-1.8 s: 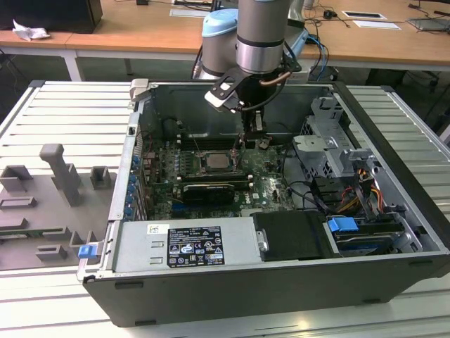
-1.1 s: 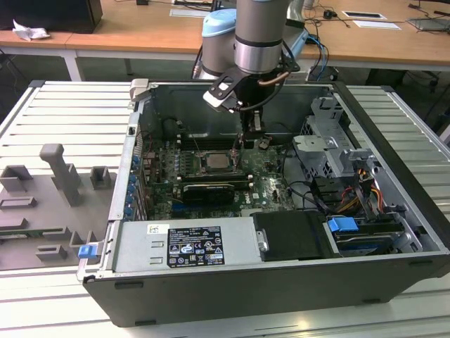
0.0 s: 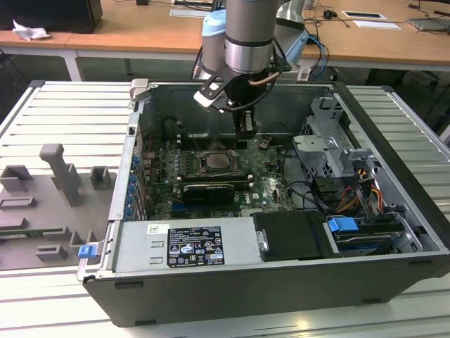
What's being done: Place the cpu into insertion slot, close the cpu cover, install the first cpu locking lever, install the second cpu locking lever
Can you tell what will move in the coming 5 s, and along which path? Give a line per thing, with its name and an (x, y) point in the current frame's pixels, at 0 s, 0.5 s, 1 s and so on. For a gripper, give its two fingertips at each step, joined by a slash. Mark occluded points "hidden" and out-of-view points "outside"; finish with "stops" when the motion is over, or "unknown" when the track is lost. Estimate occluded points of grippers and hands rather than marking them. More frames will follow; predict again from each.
gripper: (240, 150)/(240, 150) (225, 154)/(225, 154) (220, 158)/(220, 158) (214, 160)/(214, 160) (213, 162)/(213, 162) (213, 163)/(213, 163) (213, 164)/(213, 164) (213, 163)/(213, 163) (214, 159)/(214, 159) (217, 159)/(217, 159) (220, 159)/(220, 159)

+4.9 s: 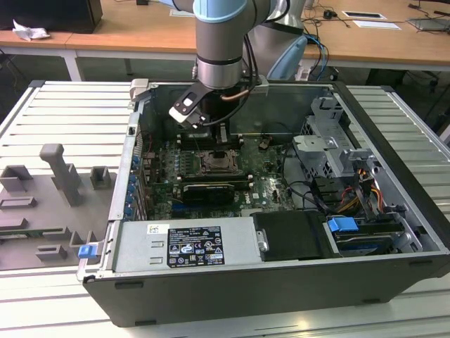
gripper: (219, 159)/(219, 159) (220, 159)/(220, 159) (220, 159)/(220, 159) (220, 157)/(220, 157) (220, 156)/(220, 156) (220, 156)/(220, 156) (220, 156)/(220, 155) (220, 156)/(220, 155) (221, 153)/(221, 152) (221, 148)/(221, 148) (222, 142)/(222, 141)

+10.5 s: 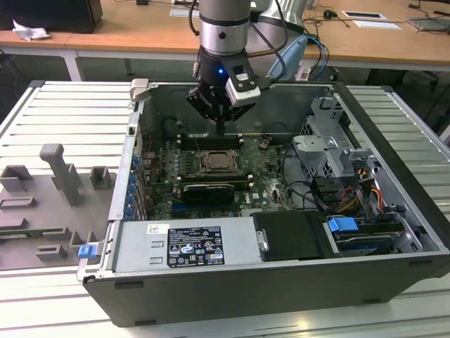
gripper: (220, 137)/(220, 137) (217, 138)/(217, 138) (213, 139)/(212, 139) (208, 139)/(208, 139) (201, 140)/(201, 140) (195, 140)/(195, 140) (191, 141)/(191, 141) (189, 141)/(188, 141) (187, 140)/(187, 140) (186, 139)/(186, 139) (186, 136)/(186, 137)

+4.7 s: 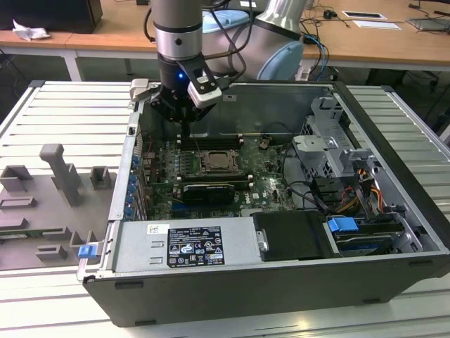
wire CPU locking lever: (196, 144) (197, 143) (200, 143) (209, 144) (214, 145) stops
gripper: (186, 138)/(186, 138) (187, 136)/(186, 136) (196, 136)/(196, 136) (205, 136)/(205, 136) (211, 138)/(211, 138) (212, 140)/(212, 140) (212, 141)/(212, 141) (213, 141)/(212, 141) (215, 143)/(214, 143) (219, 143)/(219, 143) (221, 145)/(220, 145)

